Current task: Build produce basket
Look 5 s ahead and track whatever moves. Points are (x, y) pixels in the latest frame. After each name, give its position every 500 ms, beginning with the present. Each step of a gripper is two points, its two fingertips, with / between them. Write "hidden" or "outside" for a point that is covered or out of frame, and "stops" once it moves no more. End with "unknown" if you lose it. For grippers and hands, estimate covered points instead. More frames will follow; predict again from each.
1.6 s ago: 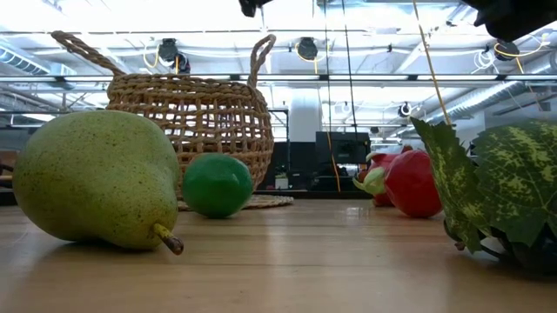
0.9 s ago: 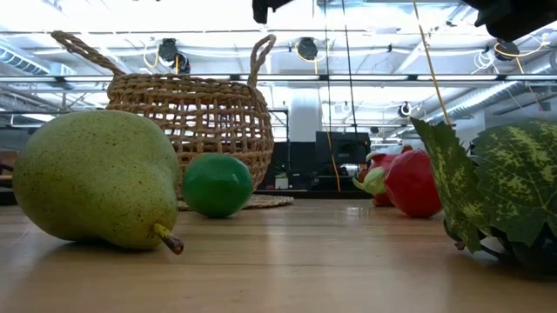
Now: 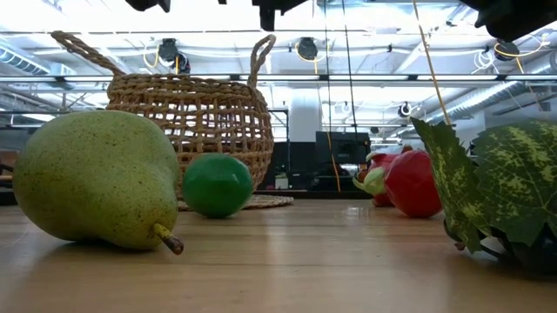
red bell pepper: hidden hidden hidden hidden (222, 0) (208, 2) (199, 6) (197, 5) (206, 1) hidden hidden
robot's left gripper: outside outside outside (246, 3)/(246, 3) (204, 20)/(204, 20) (198, 18)/(197, 19) (197, 15)/(196, 17) (196, 11)/(194, 13) (195, 12)/(194, 13) (195, 12)/(195, 11) (195, 6)/(195, 5)

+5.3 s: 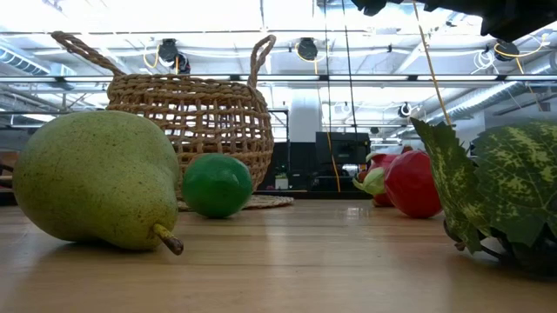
red bell pepper: hidden (205, 1) (203, 59) (200, 116) (197, 174) stops
robot's left gripper: outside (179, 15)/(179, 14) (173, 75)/(173, 76) (163, 107)/(163, 108) (163, 116)/(163, 116) (160, 99)/(160, 99) (160, 51)/(160, 51) outside outside outside outside
robot's right gripper: outside outside outside outside outside outside outside outside outside outside/(335, 25) outside/(401, 13)

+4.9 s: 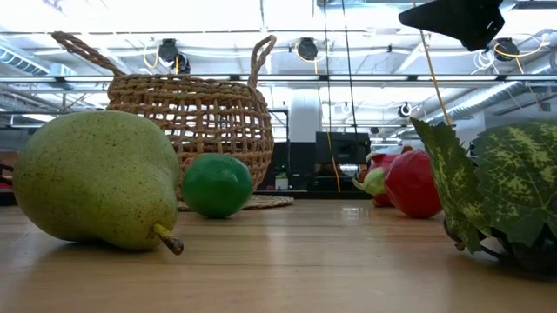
red pomegranate: (417, 183) (417, 183) (417, 183) (417, 183) (418, 183) (422, 184) (425, 184) (423, 183) (417, 180) (374, 128) (346, 66)
robot's right gripper: outside/(397, 16) outside/(398, 40) outside/(372, 18) (416, 98)/(391, 120) (428, 134)/(398, 143) (414, 153)/(389, 155) (429, 178)/(398, 180) (427, 182)/(400, 183) (418, 177)/(397, 181) (368, 127)/(354, 146) (337, 44)/(325, 79)

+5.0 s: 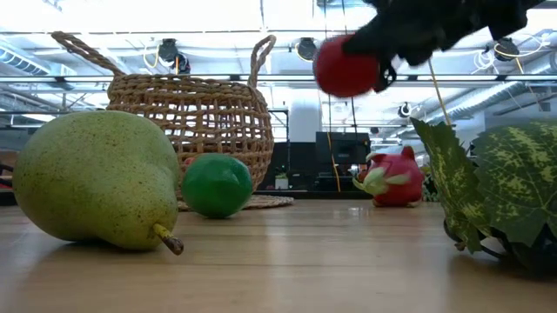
red pomegranate: (346, 66) (330, 6) hidden hidden hidden hidden hidden hidden hidden hidden hidden
robot's right gripper: (337, 44)/(325, 79) outside/(314, 18) outside outside outside outside outside outside outside outside outside

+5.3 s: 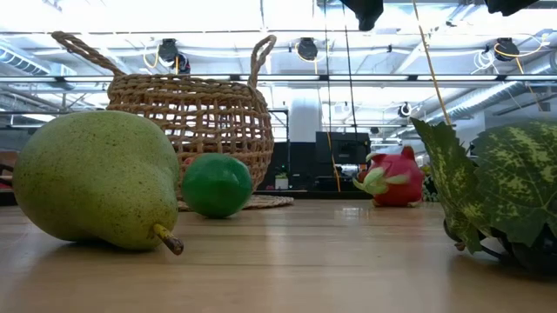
red pomegranate: hidden hidden (222, 0) (216, 19) (211, 31) (210, 31) (215, 60) hidden hidden hidden hidden
robot's right gripper: outside outside outside (205, 18)/(224, 35) (197, 22)/(218, 24) (201, 7)/(219, 11) (209, 74)/(223, 69) (215, 78)/(231, 67) outside outside outside

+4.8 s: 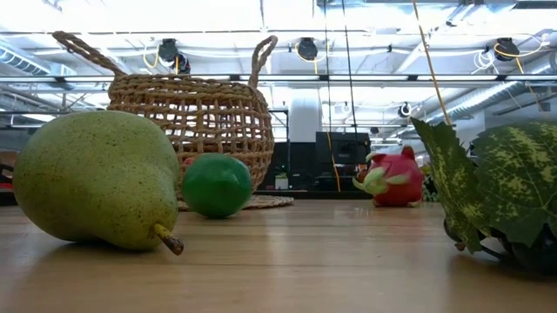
pink dragon fruit: (392, 178) (392, 178) (392, 178) (392, 178) (392, 178) (392, 178) (393, 179) (394, 179) (397, 180) (393, 175) (382, 166)
robot's right gripper: outside outside/(285, 11) (242, 44)/(257, 48) (272, 19)/(270, 32) outside outside (369, 100)/(353, 84) (381, 182)/(369, 169) (376, 179)/(369, 171) (364, 164)/(364, 164) (352, 85)/(352, 85)

